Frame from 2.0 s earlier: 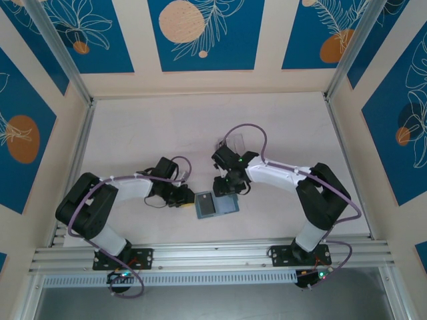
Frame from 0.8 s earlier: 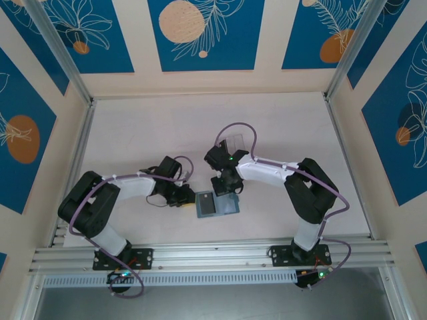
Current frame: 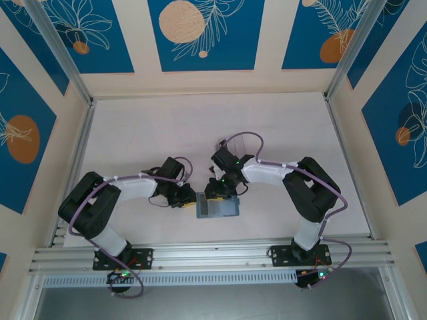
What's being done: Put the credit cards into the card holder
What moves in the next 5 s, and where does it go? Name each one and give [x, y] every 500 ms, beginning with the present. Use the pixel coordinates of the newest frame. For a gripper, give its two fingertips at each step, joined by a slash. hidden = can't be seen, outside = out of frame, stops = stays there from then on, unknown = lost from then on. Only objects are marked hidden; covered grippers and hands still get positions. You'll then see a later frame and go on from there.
robot's left gripper: [195, 205]/[197, 204] [196, 205]/[198, 204] [196, 203]/[198, 202] [186, 188]/[190, 185] [194, 160]/[198, 157] [208, 155]/[211, 152] [214, 157]/[217, 154] stops
robot's right gripper: [208, 198]/[214, 198] [203, 203]/[213, 203] [197, 197]/[207, 198] [202, 173]/[213, 174] [224, 141]/[233, 142] [222, 144]/[231, 145] [221, 144]/[227, 145] stops

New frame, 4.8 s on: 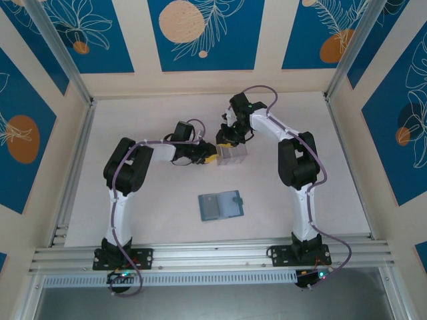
black credit card: [221, 149] [220, 149] [220, 149] [221, 149] [222, 148] [223, 148] [226, 148] [229, 147] [232, 145] [236, 143] [238, 143]
robot's right gripper: [218, 145]/[222, 146] [217, 145]/[223, 146] [216, 147]/[221, 148] [216, 146]/[221, 147] [216, 146]/[220, 146] [221, 147]/[221, 147] [227, 145]/[227, 145] [232, 144]/[232, 144] [234, 140]/[235, 140] [239, 137]/[239, 137] [240, 137]/[240, 137]

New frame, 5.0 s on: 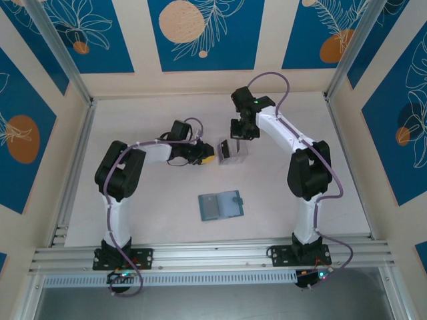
black credit card: [238, 143] [234, 147] [227, 160] [225, 201] [223, 203] [223, 204] [223, 205] [219, 205] [213, 205] stops
robot's left gripper: [213, 158]/[216, 156] [209, 162]/[212, 160] [209, 176]/[213, 175] [206, 198]/[211, 198] [203, 202]/[207, 202] [203, 202]/[207, 202] [203, 202]/[207, 202] [203, 202]/[207, 202] [203, 202]/[207, 202] [198, 199]/[202, 198] [200, 210]/[202, 209]
robot's right gripper: [240, 137]/[240, 137] [235, 141]/[235, 141] [232, 165]/[232, 165] [229, 196]/[230, 196] [229, 198]/[230, 198] [230, 199]/[230, 200] [229, 200]/[230, 200] [225, 200]/[226, 200] [220, 201]/[220, 201] stops

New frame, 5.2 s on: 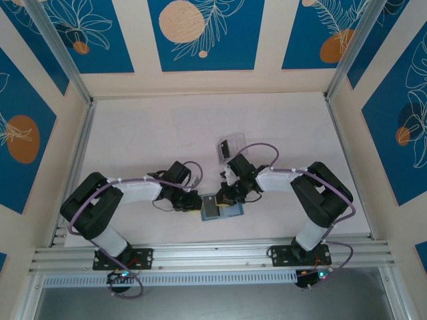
robot's right gripper: [216, 204]/[217, 204] [222, 196]/[226, 196] [227, 194]/[232, 193] [227, 196]/[233, 195] [229, 196]/[230, 196] [224, 193]/[228, 191] [228, 194]/[234, 192] [229, 194]/[229, 194] [224, 192]/[225, 192] [207, 193]/[212, 192] [206, 204]/[214, 203]

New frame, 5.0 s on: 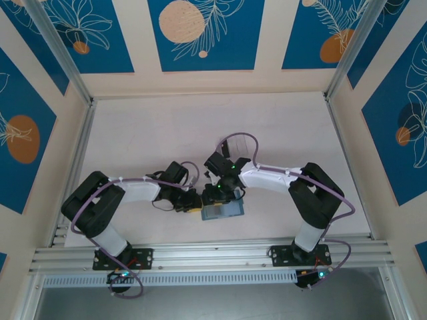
robot's left gripper: [201, 211]/[203, 210] [200, 207]/[202, 206] [194, 187]/[196, 186] [204, 168]/[206, 166] [211, 164]/[213, 162] [214, 162]/[216, 160] stops
robot's right gripper: [206, 204]/[214, 203] [212, 185]/[222, 185] [222, 148]/[231, 149] [222, 146]/[230, 146] [221, 148]/[227, 148] [219, 148]/[225, 148] [214, 150]/[220, 151] [213, 150]/[219, 151] [213, 148]/[218, 149] stops

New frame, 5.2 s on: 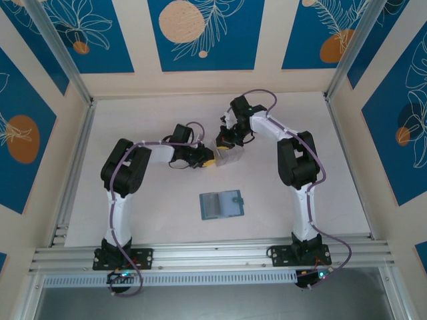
robot's left gripper: [214, 162]/[216, 160] [214, 162]/[216, 160] [214, 162]/[216, 160] [214, 162]/[216, 160] [214, 162]/[216, 160] [214, 162]/[216, 160] [213, 160]/[215, 158] [214, 151]/[216, 149] [217, 153]/[219, 152] stops
robot's right gripper: [216, 148]/[217, 148] [216, 146]/[220, 147] [215, 150]/[219, 151] [221, 149]/[221, 149] [227, 149]/[228, 149] [227, 148]/[229, 148] [229, 147]/[230, 148] [230, 149]/[231, 149] [226, 148]/[228, 148] [218, 148]/[221, 148] [218, 147]/[222, 148]

